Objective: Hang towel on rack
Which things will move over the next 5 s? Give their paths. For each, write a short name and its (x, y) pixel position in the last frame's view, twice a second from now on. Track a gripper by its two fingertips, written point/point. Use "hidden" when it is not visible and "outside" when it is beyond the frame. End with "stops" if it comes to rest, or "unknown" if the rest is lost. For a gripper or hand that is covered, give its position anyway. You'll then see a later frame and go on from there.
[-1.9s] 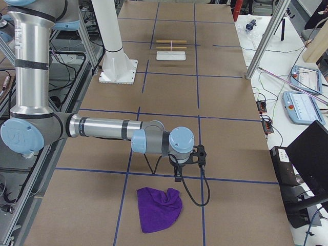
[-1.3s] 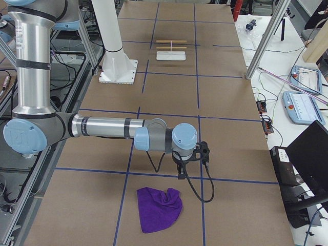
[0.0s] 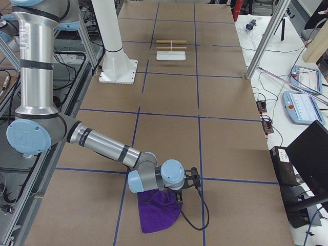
purple towel: (158, 209) (158, 209) (158, 209) (159, 209) (161, 209) (163, 209) (182, 178) (203, 141) (204, 113) (202, 88) (198, 67)
robot's left gripper: outside outside outside outside outside outside outside outside outside (204, 11)/(205, 12) (195, 25)/(198, 23)
robot's right gripper: (176, 180)/(180, 198) (164, 185)/(167, 203) (160, 192)/(162, 210) (159, 198)/(161, 215) (162, 203)/(162, 206) (168, 193)/(168, 194) (184, 170)/(184, 172) (204, 130)/(205, 131) (213, 92)/(213, 93) (208, 69)/(208, 70) (196, 56)/(197, 56)

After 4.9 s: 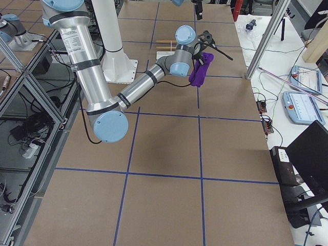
purple towel: (200, 69) (193, 63) (186, 57) (184, 54) (183, 54) (183, 55) (183, 56) (184, 56) (185, 56) (185, 55) (180, 50)
robot's left gripper: (197, 23)/(199, 21) (190, 31)/(194, 29) (186, 39)/(190, 36) (187, 41)/(191, 38) (187, 42)/(191, 40) (189, 41)/(189, 41) (189, 41)/(189, 41) (189, 41)/(189, 41) (189, 40)/(189, 40) (189, 35)/(189, 35) (185, 32)/(185, 32)
robot's right gripper: (199, 59)/(199, 59) (189, 50)/(189, 51) (184, 48)/(185, 48) (182, 44)/(183, 45) (182, 44)/(182, 45) (182, 44)/(182, 45) (182, 44)/(183, 46) (179, 41)/(184, 51) (171, 45)/(177, 56) (173, 62)/(177, 71) (178, 79)/(185, 88)

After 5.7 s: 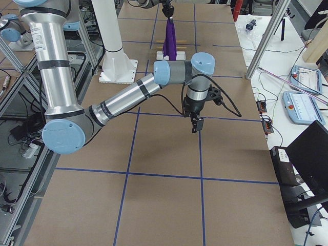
purple towel: (170, 42) (169, 42) (168, 43) (169, 43) (170, 45) (170, 48) stops
robot's left gripper: (172, 24)/(172, 24) (168, 23)/(168, 23) (170, 23)/(170, 23) (171, 22)/(171, 22) (172, 24)/(172, 25) (170, 22)/(172, 28) (174, 21)/(175, 30) (187, 14)/(186, 22) (195, 3)/(193, 9) outside outside
robot's right gripper: (186, 116)/(194, 130) (187, 125)/(193, 140) (183, 129)/(188, 145) (179, 136)/(184, 152) (176, 141)/(180, 158) (171, 154)/(176, 171) (170, 160)/(174, 177) (172, 155)/(175, 173) (172, 153)/(175, 171) (171, 155)/(174, 173) (170, 158)/(172, 176)

